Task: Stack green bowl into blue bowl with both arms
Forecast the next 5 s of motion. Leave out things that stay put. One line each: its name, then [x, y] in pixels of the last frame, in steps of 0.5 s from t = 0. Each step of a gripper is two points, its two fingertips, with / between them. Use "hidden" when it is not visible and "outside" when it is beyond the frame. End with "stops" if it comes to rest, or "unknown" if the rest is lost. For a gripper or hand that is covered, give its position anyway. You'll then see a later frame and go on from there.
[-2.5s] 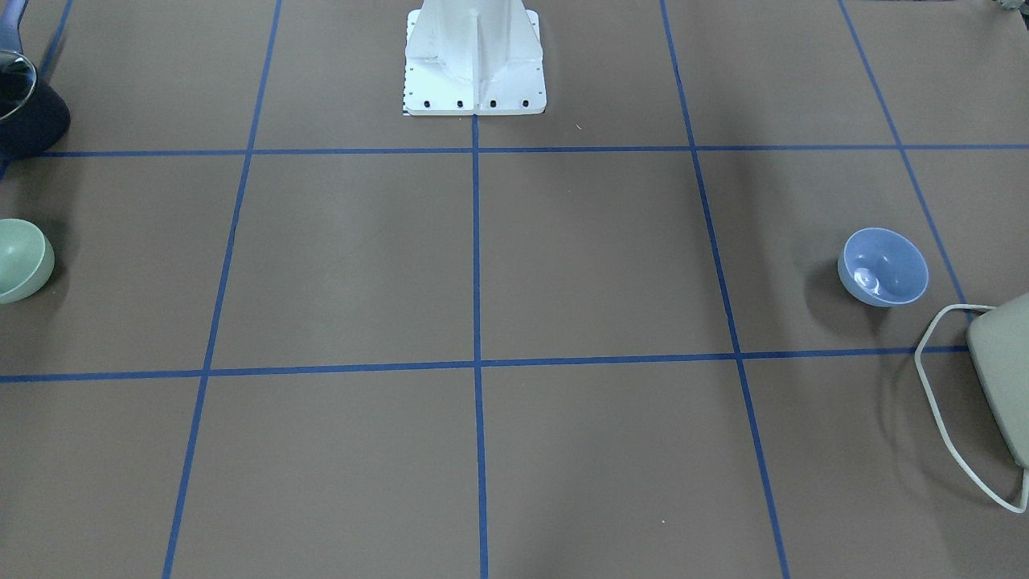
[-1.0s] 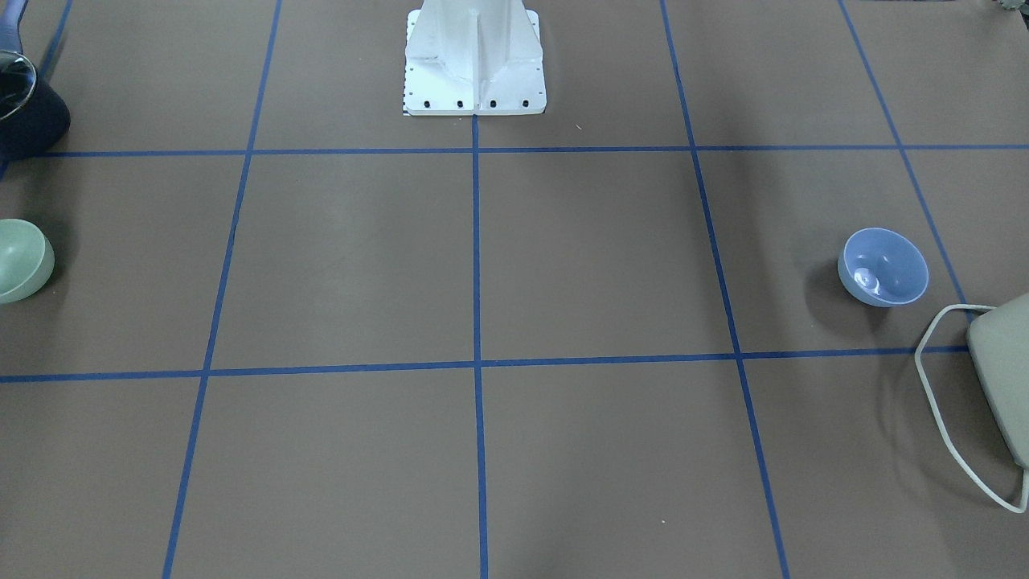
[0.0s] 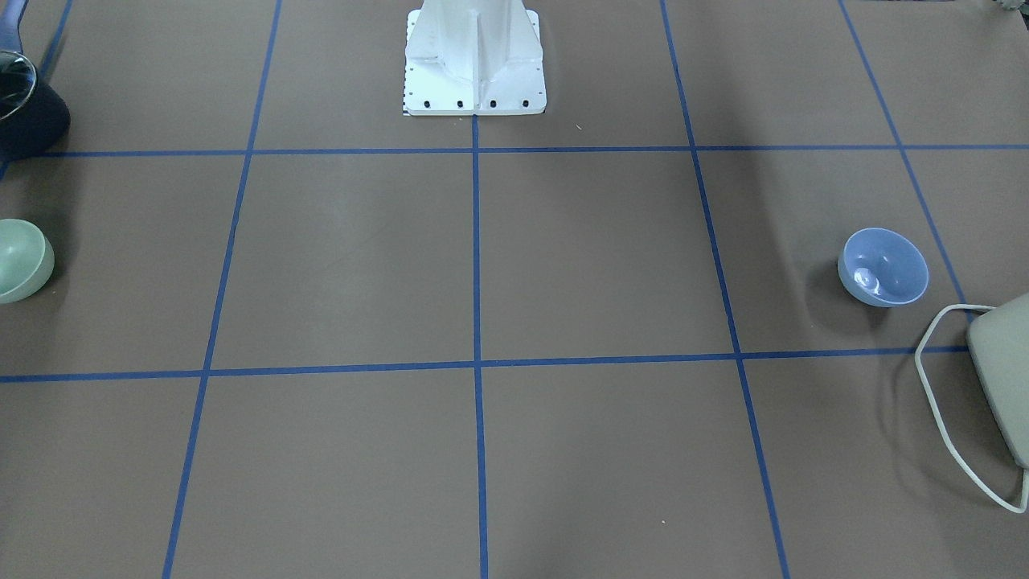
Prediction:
blue bowl: [883, 267] [883, 267] [883, 267] [883, 267] [883, 267] [883, 267] [874, 271] [835, 280] [704, 305] [587, 316] [504, 288]
robot's left gripper: outside outside [1013, 193]/[974, 194] [973, 231]/[935, 240] [950, 255]/[915, 266] [932, 265]/[900, 274] [910, 271]/[908, 271] [881, 280]/[879, 280] [779, 327]/[777, 327] [616, 314]/[613, 314] [528, 285]/[526, 285]

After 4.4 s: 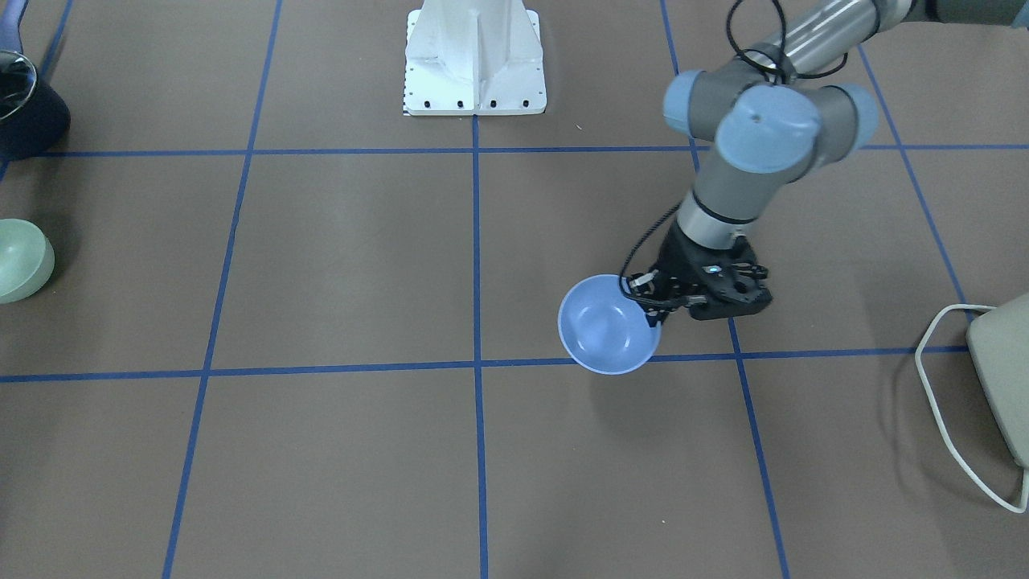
blue bowl: [609, 323] [527, 296] [473, 274] [469, 265] stops
green bowl: [11, 261] [11, 261] [11, 261] [11, 261] [11, 261] [11, 261] [11, 261] [11, 261] [14, 261] [22, 263] [57, 266]
robot's left gripper: [658, 322]/[656, 322] [540, 292]/[538, 292] [517, 273]/[515, 273] [524, 268]/[504, 268] [593, 242]/[533, 237] [798, 254]/[731, 240] [920, 239]/[848, 221] stops

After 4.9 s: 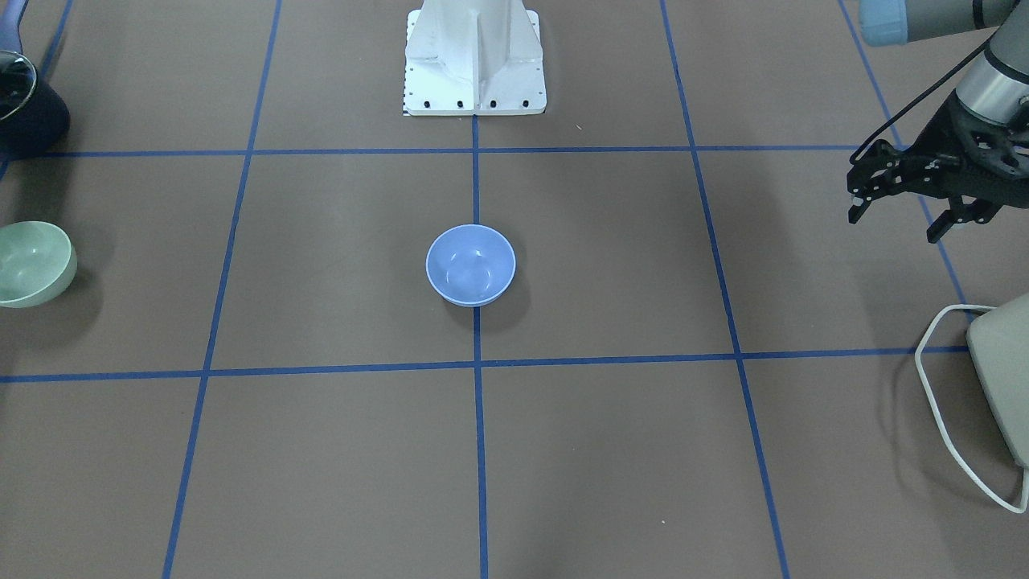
green bowl: [29, 264] [184, 277] [339, 290] [431, 285] [470, 265] [479, 258] [472, 260] stops
robot's left gripper: [926, 238]/[853, 219] [927, 238]/[855, 221] [926, 241]/[854, 225] [926, 243]/[855, 229] [926, 244]/[856, 231] [926, 245]/[855, 232] [926, 245]/[855, 232] [928, 244]/[859, 232] [958, 236]/[888, 227] outside/[993, 184] outside
robot's right gripper: outside [56, 326]/[52, 327] [279, 316]/[275, 316] [422, 268]/[419, 268] [444, 250]/[441, 250] [430, 252]/[427, 252] [442, 250]/[420, 247] [444, 255]/[382, 250] [271, 315]/[195, 318] [26, 314]/outside outside

